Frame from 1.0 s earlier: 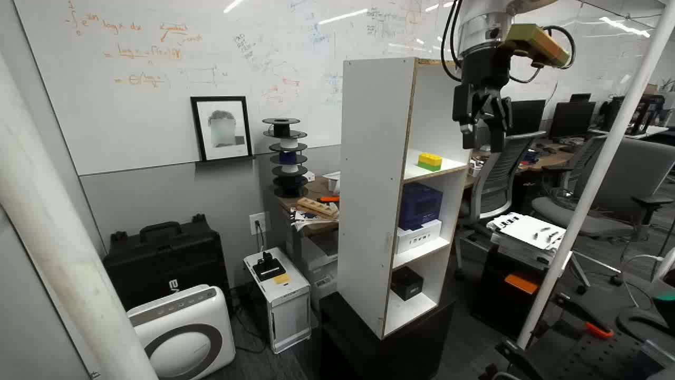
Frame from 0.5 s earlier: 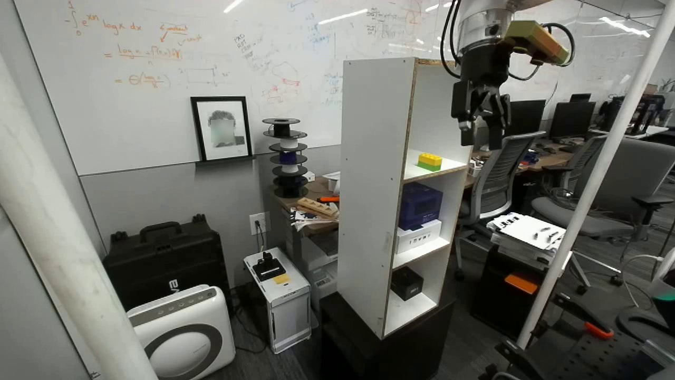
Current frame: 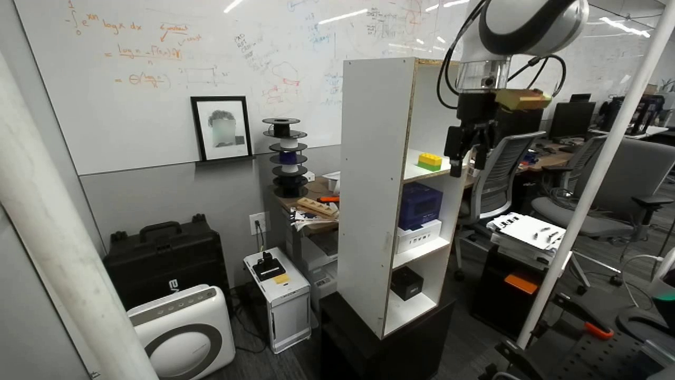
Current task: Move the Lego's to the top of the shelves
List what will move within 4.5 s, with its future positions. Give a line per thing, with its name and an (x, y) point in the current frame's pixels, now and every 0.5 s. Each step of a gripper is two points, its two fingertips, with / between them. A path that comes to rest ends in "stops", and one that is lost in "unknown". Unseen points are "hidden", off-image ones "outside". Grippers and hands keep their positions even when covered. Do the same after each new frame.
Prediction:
yellow and green Lego bricks: (429, 161) (429, 161) (429, 161) (429, 161) (425, 164) (432, 135) (444, 94) (455, 53) (441, 47) (428, 50)
gripper: (478, 170)/(456, 177) (467, 174)/(443, 179) (461, 168)/(437, 171) (445, 160)/(422, 162) (429, 162)/(420, 162) (428, 166)/(418, 165) (470, 129)/(459, 127) (465, 53)/(454, 47) (444, 49)/(433, 44) (438, 59)/(415, 50)

